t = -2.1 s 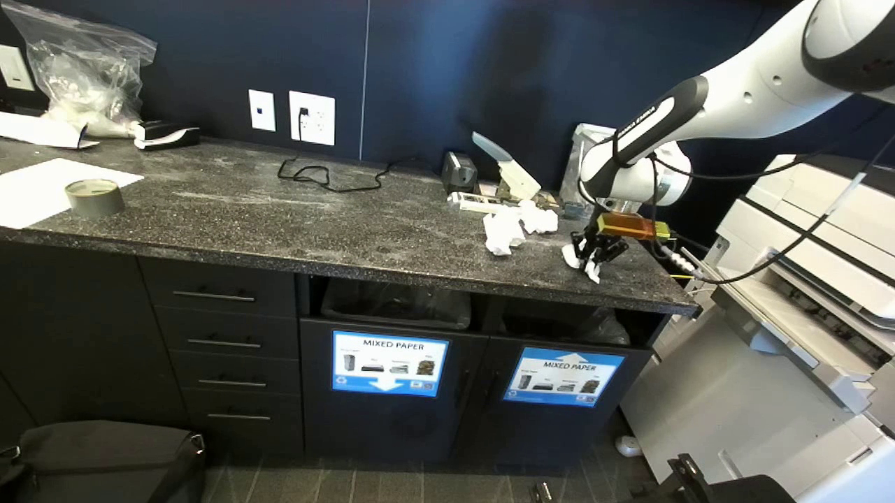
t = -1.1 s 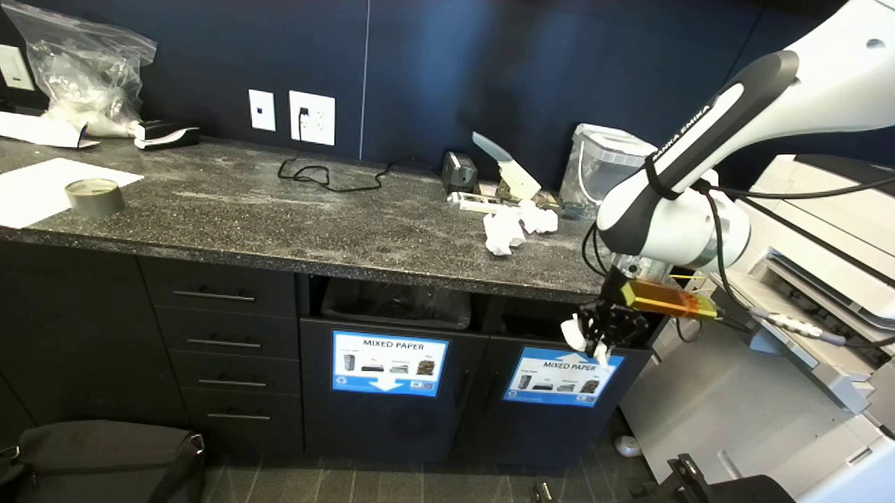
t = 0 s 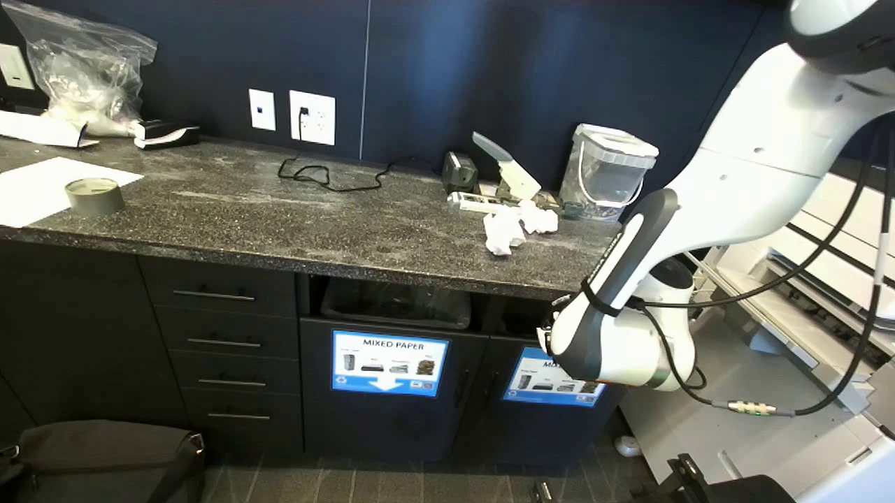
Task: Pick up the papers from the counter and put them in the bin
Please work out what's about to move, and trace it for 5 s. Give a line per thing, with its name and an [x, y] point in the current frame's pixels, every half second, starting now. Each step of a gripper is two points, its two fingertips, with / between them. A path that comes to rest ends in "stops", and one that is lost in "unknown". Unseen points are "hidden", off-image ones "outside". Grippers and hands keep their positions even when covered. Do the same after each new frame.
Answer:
gripper: [561, 359]/[553, 358] [550, 354]/[543, 353] [553, 336]/[546, 334] [550, 334]/[545, 332] [545, 330]/[539, 329] [533, 330]/[527, 329] [538, 331]/[526, 329] [560, 330]/[531, 322] [570, 324]/[538, 315] [570, 330]/[536, 324] [574, 330]/[538, 326]

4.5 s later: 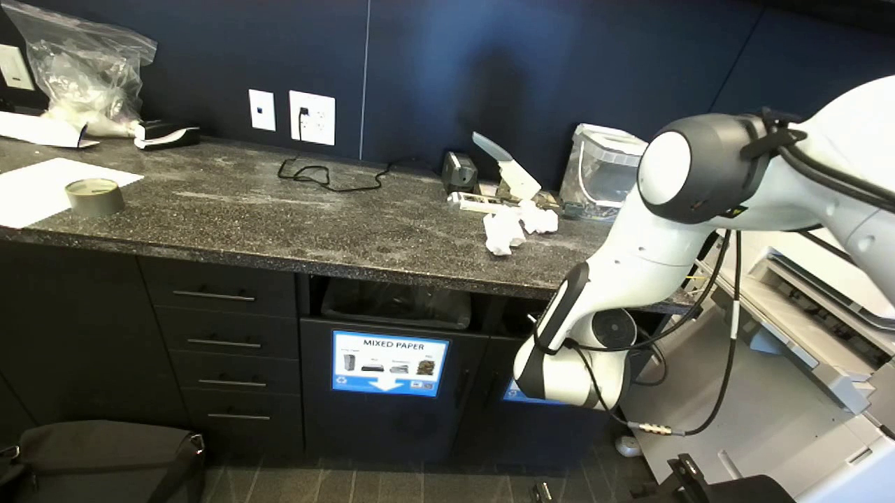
gripper: [570, 330]/[536, 323] [573, 330]/[538, 327] [590, 293]/[552, 291] [592, 232]/[556, 232] [587, 213]/[554, 211] [584, 212]/[555, 209] [570, 212]/[543, 209] [559, 213]/[535, 215] [552, 215]/[530, 219] [546, 219]/[527, 224] [539, 221]/[532, 223]

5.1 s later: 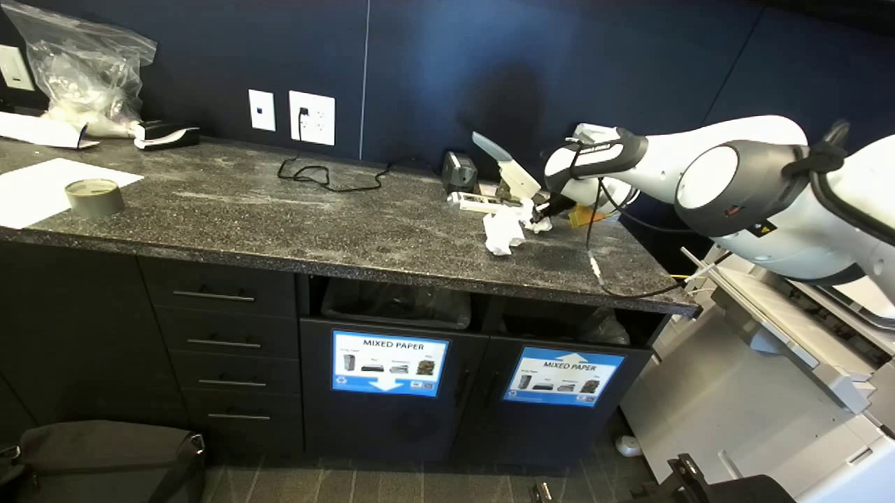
crumpled white paper: [533, 217] [545, 223] [557, 229] [570, 236] [583, 249] [585, 261] [585, 279] [582, 320] [565, 334] [555, 337] hidden
gripper: [539, 222]/[534, 223] [543, 226]/[540, 228] [555, 232]/[553, 234] [574, 241]/[572, 243] [587, 253]/[584, 254] [588, 266]/[584, 266] [588, 284]/[583, 284] [587, 325]/[581, 324] [569, 338]/[564, 337] [555, 338]/[550, 337] [548, 335]/[543, 334]

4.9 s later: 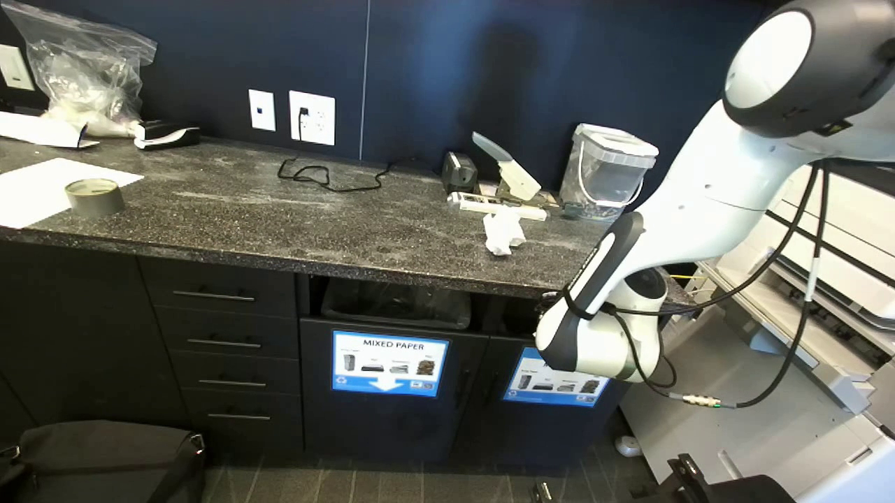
gripper: [550, 336]/[546, 335] [541, 327]/[536, 325] [538, 325]/[534, 323] [537, 322]/[533, 320] [538, 320]/[533, 317] [546, 322]/[525, 309] [549, 324]/[521, 309] [554, 324]/[523, 314] [552, 334]/[519, 329] [569, 322]/[534, 320] [571, 259]/[535, 257]

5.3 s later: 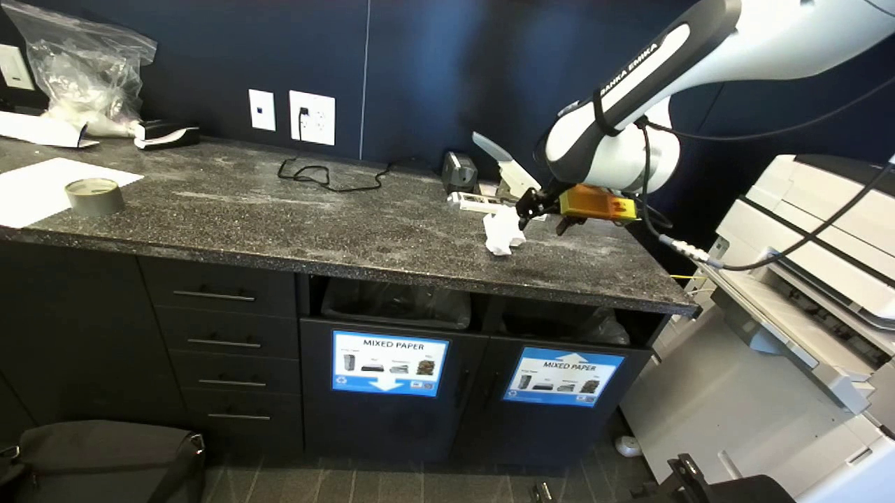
crumpled white paper: [502, 232] [502, 232] [502, 232] [502, 235] [504, 239] [511, 238] [526, 244] [553, 260] [573, 288] [582, 326] [568, 336]
gripper: [557, 231]/[522, 228] [538, 219]/[505, 214] [524, 228]/[494, 224] [517, 235]/[488, 231] [512, 240]/[492, 239] [508, 239]/[504, 239] [522, 245]/[518, 245] [550, 261]/[545, 261] [576, 284]/[572, 284] [576, 329]/[572, 329] [567, 339]/[562, 339]

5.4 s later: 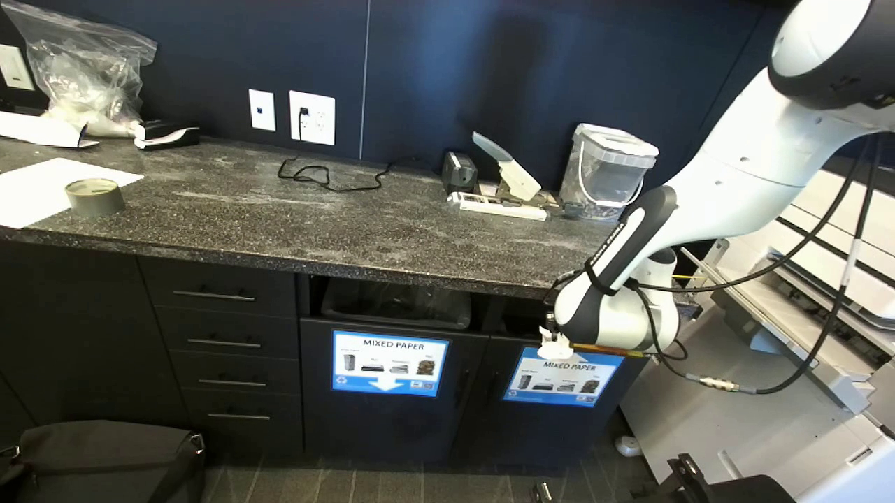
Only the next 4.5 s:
crumpled white paper: [557, 344] [549, 335] [545, 331] [544, 325] [537, 321] [531, 317] hidden hidden hidden hidden
gripper: [557, 337]/[553, 336] [554, 324]/[550, 323] [556, 324]/[552, 322] [556, 320]/[553, 317] [550, 314]/[547, 311] [554, 313]/[544, 304] [558, 320]/[532, 306] [554, 325]/[526, 320] [555, 320]/[526, 322] [570, 329]/[540, 336]

